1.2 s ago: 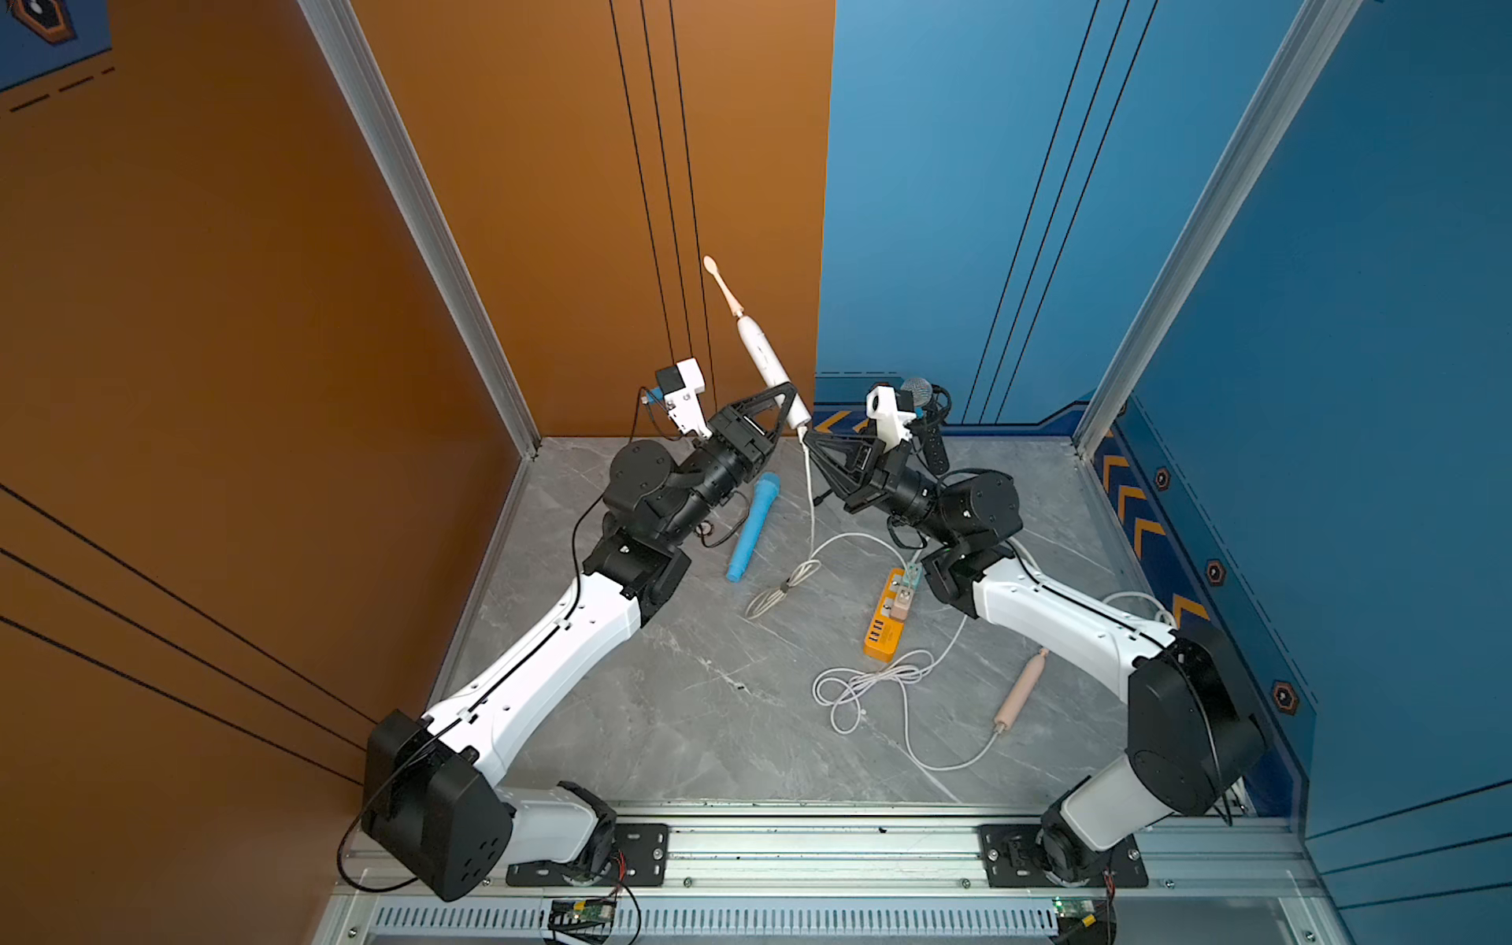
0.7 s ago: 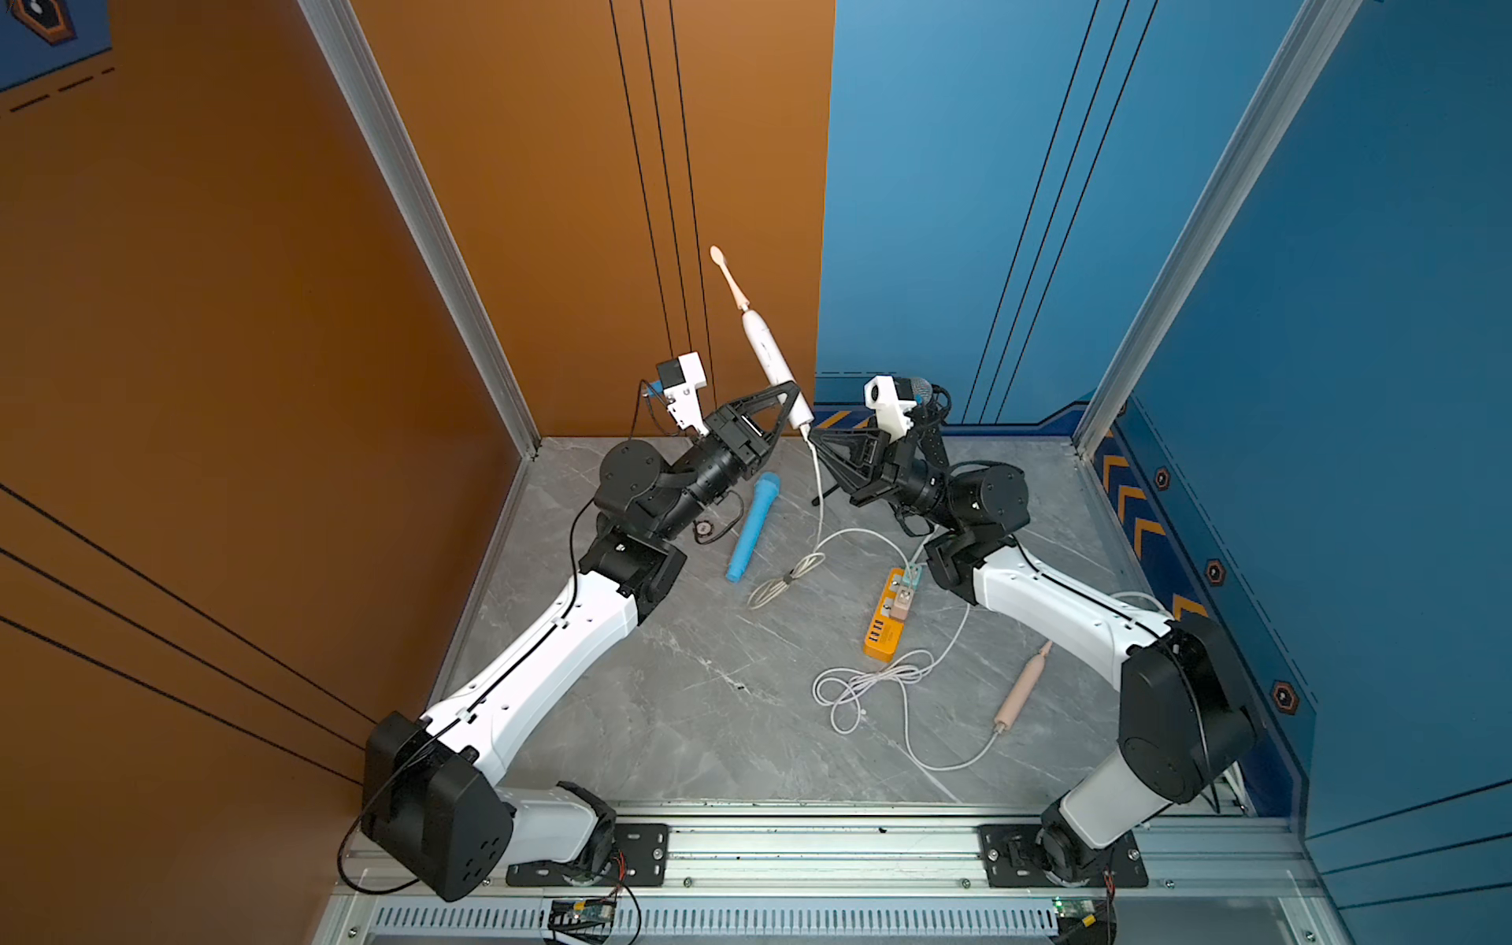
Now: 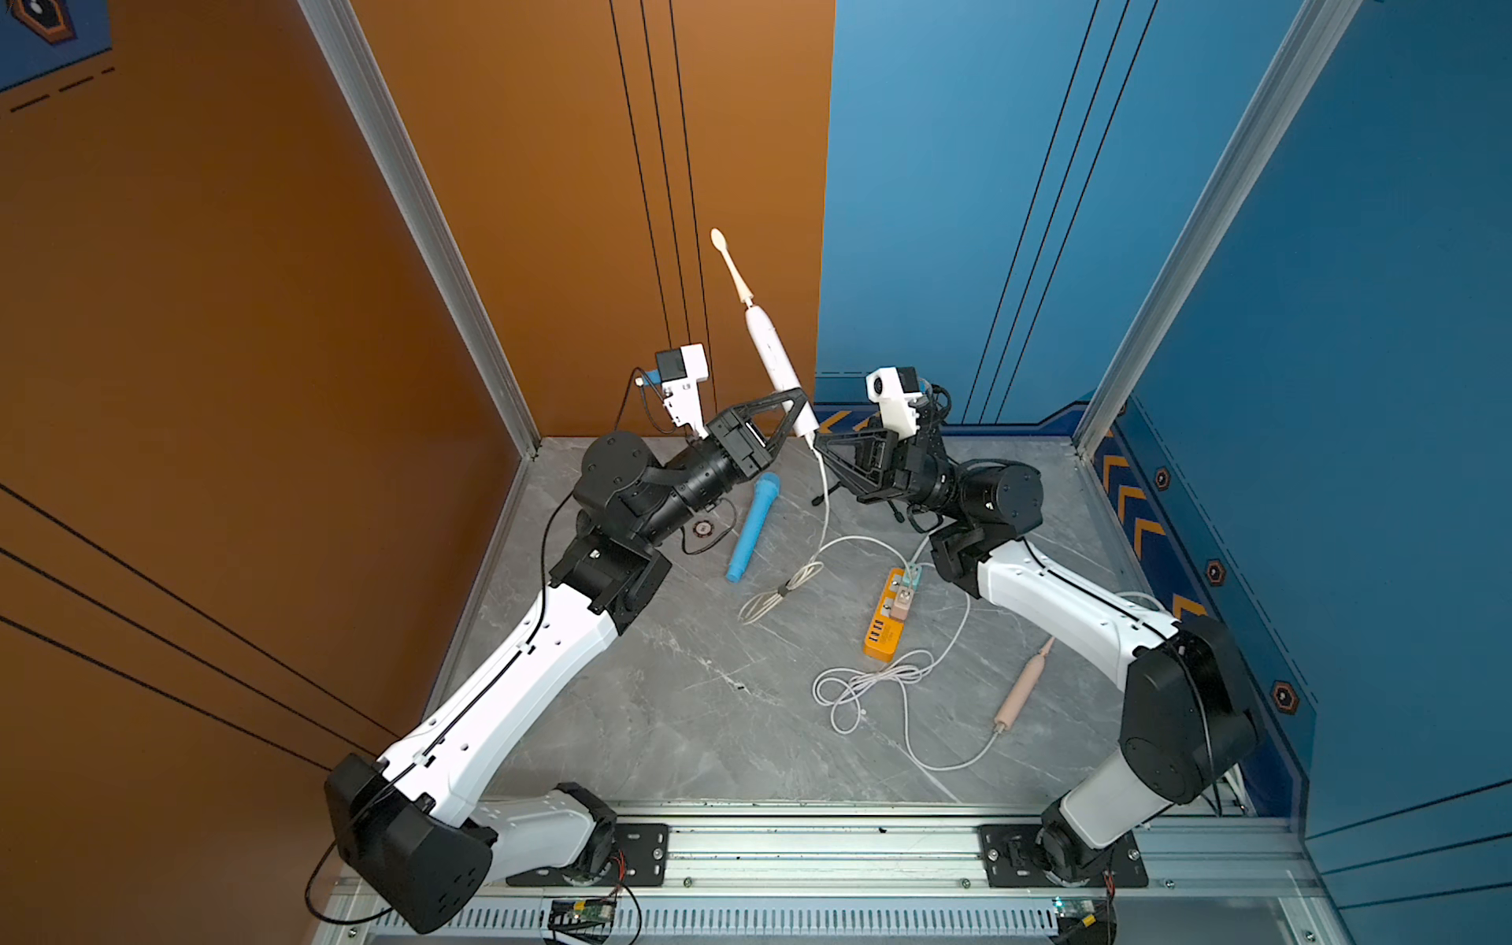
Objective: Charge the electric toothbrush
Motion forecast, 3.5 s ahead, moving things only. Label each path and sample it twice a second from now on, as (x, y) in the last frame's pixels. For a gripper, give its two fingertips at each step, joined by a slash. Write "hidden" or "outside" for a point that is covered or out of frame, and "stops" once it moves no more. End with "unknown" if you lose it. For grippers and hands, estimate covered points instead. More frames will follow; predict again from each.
white electric toothbrush: (770, 345) (692, 442) (680, 650) stops
white charging cable: (803, 569) (789, 588) (770, 605) stops
robot's left gripper: (805, 406)/(810, 402) (715, 487)/(724, 480) (666, 625)/(678, 616) (648, 646)/(679, 625) (555, 585)/(614, 562) (580, 582)/(638, 577) (588, 571)/(645, 567) (586, 570)/(643, 566)
robot's right gripper: (817, 439)/(815, 440) (808, 505)/(812, 522) (913, 527)/(952, 553) (958, 537)/(1013, 565) (1053, 571)/(1117, 595) (1017, 568)/(1077, 586) (999, 565)/(1059, 579) (999, 564)/(1060, 578)

